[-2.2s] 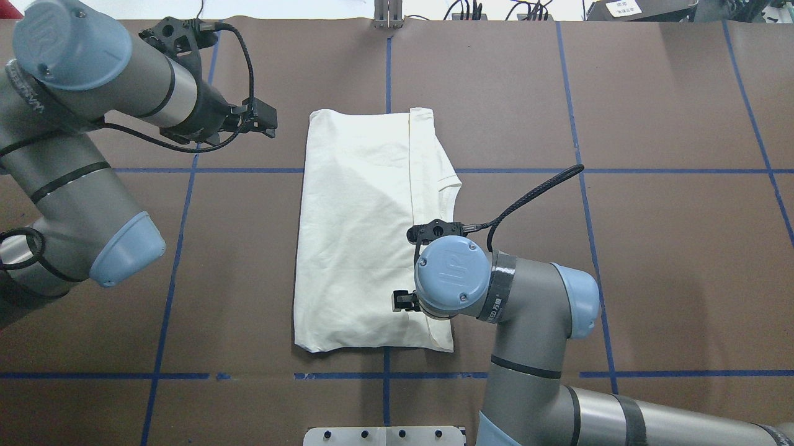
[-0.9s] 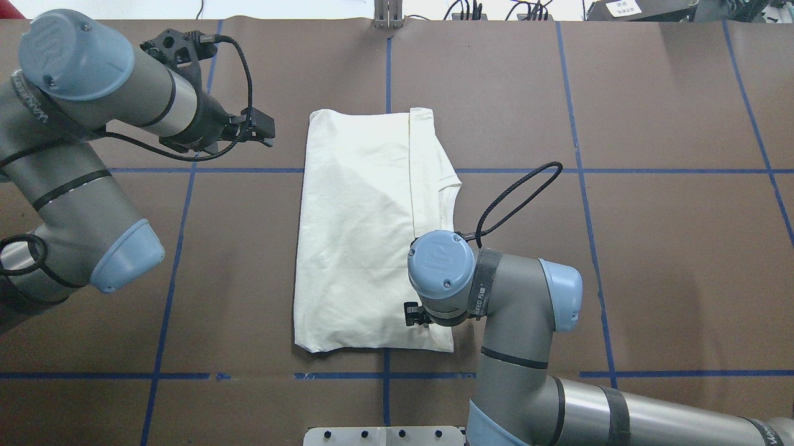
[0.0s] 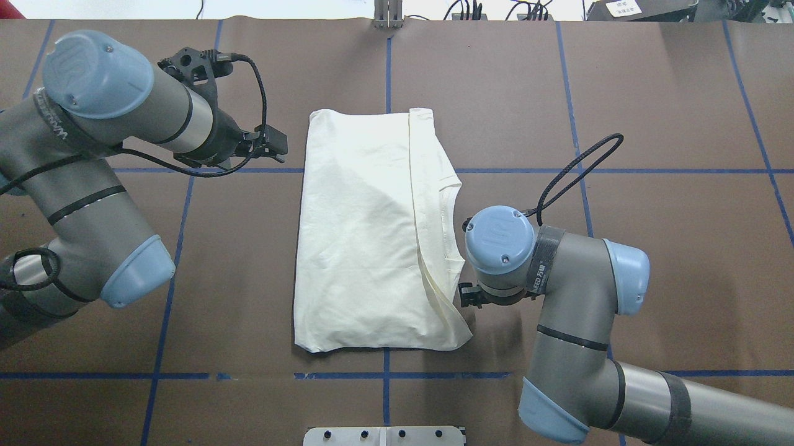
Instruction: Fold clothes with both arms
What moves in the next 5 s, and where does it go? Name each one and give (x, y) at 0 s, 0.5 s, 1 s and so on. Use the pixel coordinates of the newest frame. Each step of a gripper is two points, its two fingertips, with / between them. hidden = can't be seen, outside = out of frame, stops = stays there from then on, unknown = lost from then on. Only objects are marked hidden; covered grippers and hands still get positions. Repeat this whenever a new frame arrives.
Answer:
robot's left gripper: (232, 164)/(282, 157) (233, 165)/(283, 158) (231, 166)/(281, 159) (235, 167)/(283, 161) (237, 170)/(286, 163) (240, 170)/(288, 163) (248, 179)/(296, 172) stops
robot's right gripper: (481, 302)/(529, 294) (449, 260)/(497, 252) (417, 267)/(462, 257) (424, 282)/(469, 272) (434, 285)/(479, 275) (449, 279)/(495, 270) (489, 270)/(536, 260) (466, 243)/(513, 234) (448, 201)/(491, 193) (444, 170)/(485, 162) (469, 145)/(510, 136)

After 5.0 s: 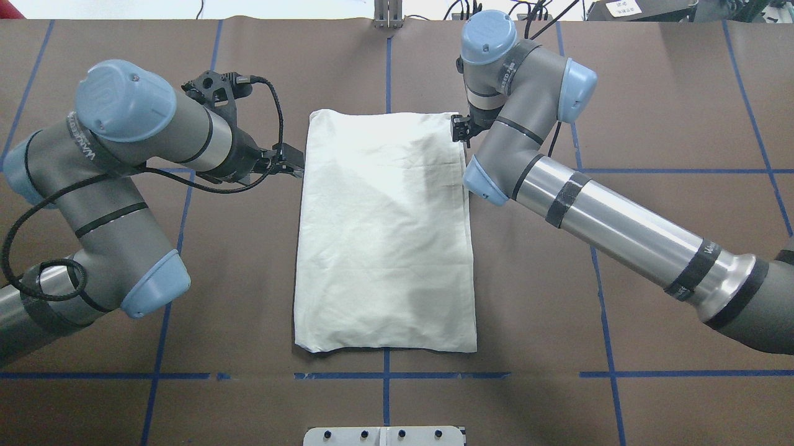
robot's left gripper: (251, 180)/(298, 173) (264, 196)/(310, 185) (310, 284)/(353, 261) (303, 330)/(341, 305) (289, 341)/(326, 316) (287, 342)/(319, 320) (302, 335)/(310, 330) (309, 337)/(310, 336) (311, 341)/(312, 340) (315, 345)/(316, 344) (317, 346)/(319, 346)
robot's right gripper: (469, 145)/(510, 136) (454, 128)/(496, 120) (452, 147)/(497, 142) (449, 171)/(495, 169) (445, 176)/(491, 174) (445, 177)/(491, 176) (448, 178)/(494, 177) (443, 198)/(489, 198) (412, 275)/(459, 292) (417, 325)/(458, 352) (427, 331)/(466, 359)

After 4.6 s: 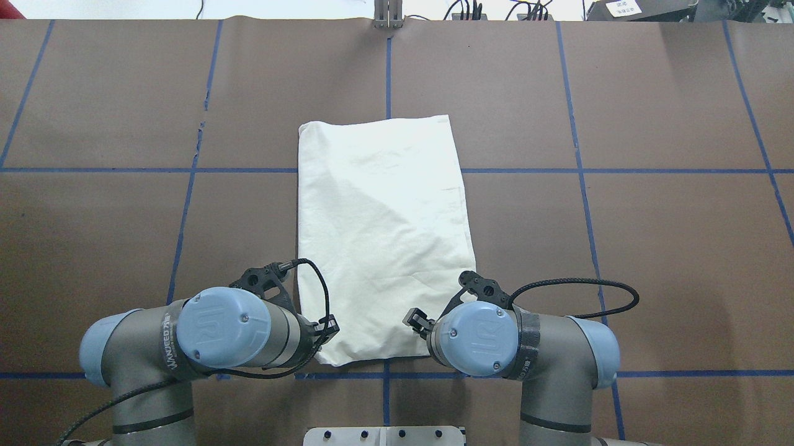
white shirt: (386, 243) (386, 243) (386, 243) (386, 243) (386, 244) (385, 255) (388, 296) (388, 287) (387, 243) (387, 229) (388, 223)
robot's left gripper: (315, 345)/(317, 345) (317, 347)/(319, 346) (316, 348)/(318, 347) (317, 348)/(319, 347) (317, 348)/(319, 347) (321, 353)/(323, 352) (327, 410)/(329, 409) (322, 375)/(324, 374) (300, 225)/(302, 225) (302, 189)/(308, 186) (285, 172)/(321, 158)
robot's right gripper: (420, 328)/(460, 355) (427, 331)/(467, 360) (432, 335)/(461, 355) (436, 334)/(455, 348) (441, 336)/(443, 337) (438, 346)/(440, 347) (442, 408)/(444, 409) (447, 342)/(449, 343) (438, 222)/(440, 223) (426, 177)/(432, 180) (428, 141)/(459, 160)

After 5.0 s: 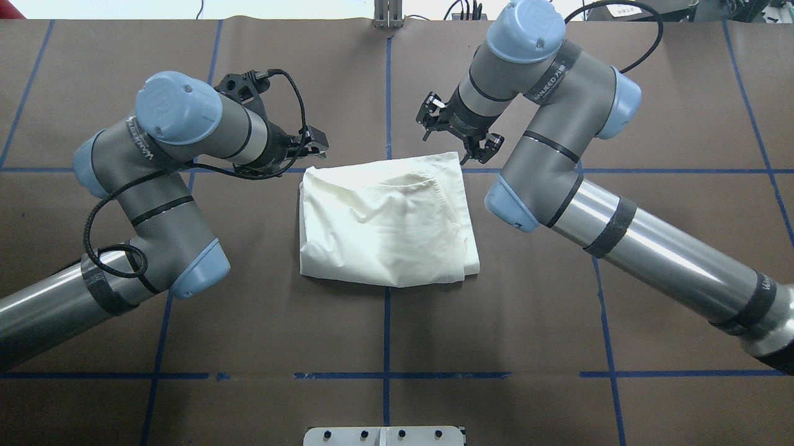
white shirt: (388, 223) (388, 223) (388, 223) (388, 223) (383, 231) (378, 239) stops
robot's left gripper: (285, 172)/(321, 157) (299, 214)/(337, 196) (304, 232)/(340, 212) (315, 257)/(352, 241) (313, 295)/(350, 282) (323, 328)/(361, 318) (296, 282)/(333, 274) (194, 190)/(236, 184) (10, 87)/(67, 93) outside outside
robot's right gripper: (428, 140)/(459, 160) (431, 125)/(472, 149) (437, 116)/(478, 141) (438, 112)/(480, 136) (440, 107)/(482, 132) (439, 103)/(481, 128) (453, 104)/(496, 126) (518, 88)/(564, 103) (663, 94)/(716, 94) outside outside

